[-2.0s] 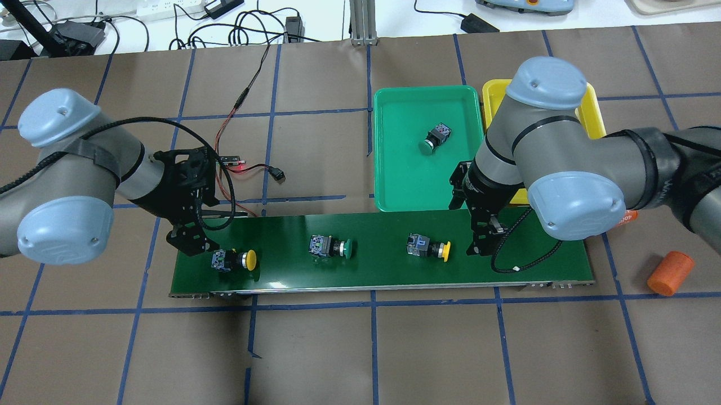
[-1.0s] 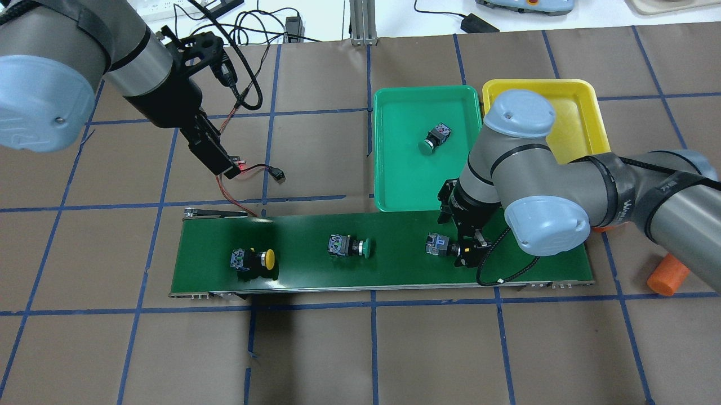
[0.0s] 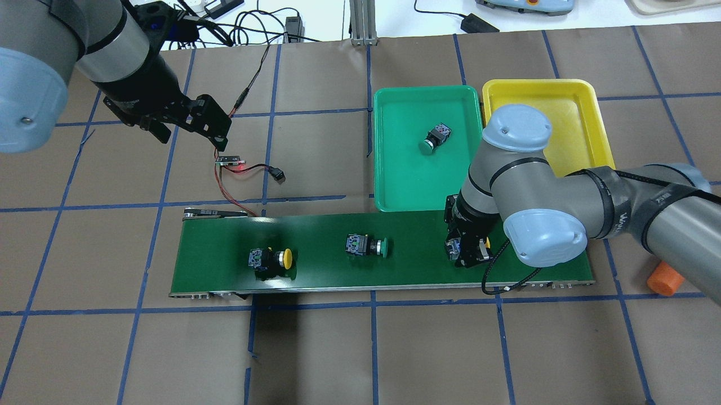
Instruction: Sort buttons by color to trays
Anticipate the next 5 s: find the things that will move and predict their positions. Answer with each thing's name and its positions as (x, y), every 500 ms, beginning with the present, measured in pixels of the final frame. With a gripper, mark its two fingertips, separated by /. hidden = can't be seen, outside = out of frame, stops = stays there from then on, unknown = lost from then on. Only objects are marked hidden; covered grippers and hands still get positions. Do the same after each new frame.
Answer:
yellow push button: (467, 247) (486, 224) (513, 169) (518, 153) (523, 140) (523, 164) (523, 164) hidden hidden hidden hidden
green push button: (367, 245) (377, 245) (387, 244) (395, 244) (403, 244) (416, 243) (426, 243) (436, 242) (446, 242) (456, 242) (463, 242)
yellow push button: (270, 260) (280, 259) (290, 259) (298, 258) (306, 258) (319, 258) (329, 257) (339, 256) (349, 256) (359, 256) (369, 255)
robot's left gripper: (171, 139)/(223, 145) (163, 123)/(219, 115) (160, 125)/(216, 116) (155, 127)/(211, 120) (152, 127)/(210, 120) stops
robot's right gripper: (451, 240)/(461, 264) (471, 220)/(478, 234) (498, 166)/(506, 179) (510, 137)/(518, 148) (506, 135)/(522, 154) (505, 135)/(531, 166) (491, 174)/(515, 210) (492, 197)/(511, 239) (477, 192)/(493, 235) (470, 198)/(486, 238) (468, 202)/(482, 240)

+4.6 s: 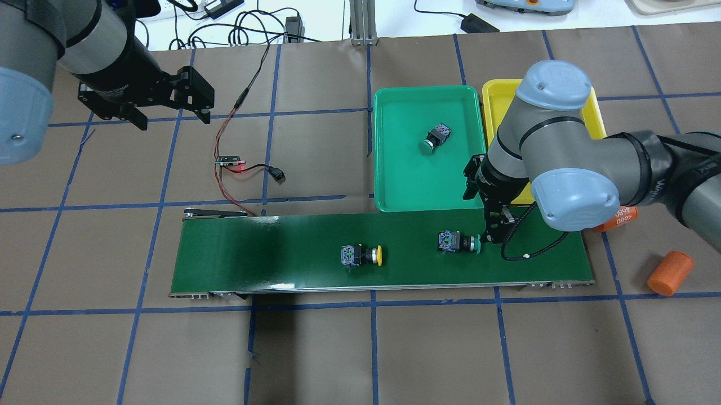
green push button: (458, 242) (465, 243) (472, 243) (481, 241) (489, 239) (495, 234) (495, 210) (469, 176) (443, 167) (440, 169) (437, 170)
yellow push button: (362, 255) (372, 255) (382, 255) (392, 255) (402, 254) (412, 254) (422, 254) (433, 253) (443, 253) (454, 253) (464, 252)
robot's right gripper: (469, 199)/(484, 238) (467, 203)/(482, 240) (467, 210)/(482, 247) (475, 210)/(491, 249) (484, 223)/(504, 260) (488, 230)/(502, 257) (489, 205)/(498, 222) (459, 161)/(467, 177) (433, 149)/(445, 177) (444, 153)/(461, 190) (464, 199)/(479, 238)

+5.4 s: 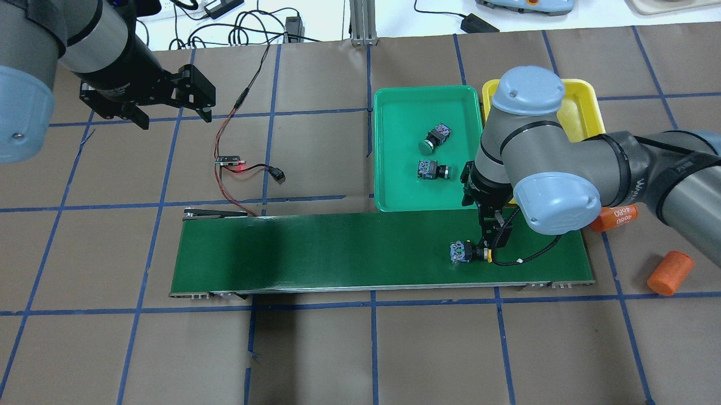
yellow push button: (471, 252) (481, 252) (490, 252) (499, 251) (508, 226) (526, 193) (552, 147) (548, 133) (545, 130) (545, 130) hidden
robot's right gripper: (469, 205)/(483, 244) (469, 214)/(484, 252) (473, 225)/(489, 262) (486, 237)/(502, 263) (492, 228)/(502, 245) (515, 187)/(527, 203) (545, 140)/(559, 154) (540, 117)/(569, 143) (533, 108)/(574, 139) (502, 150)/(562, 163) (504, 163)/(566, 167)

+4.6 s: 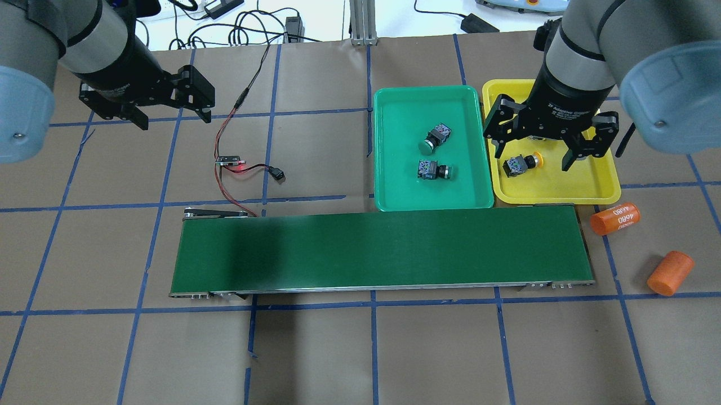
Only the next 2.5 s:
robot's right gripper: (500, 158)/(561, 167) (507, 165)/(570, 168) (514, 165)/(578, 170) (516, 167)/(579, 173) (523, 172)/(587, 179) (525, 171)/(588, 178)

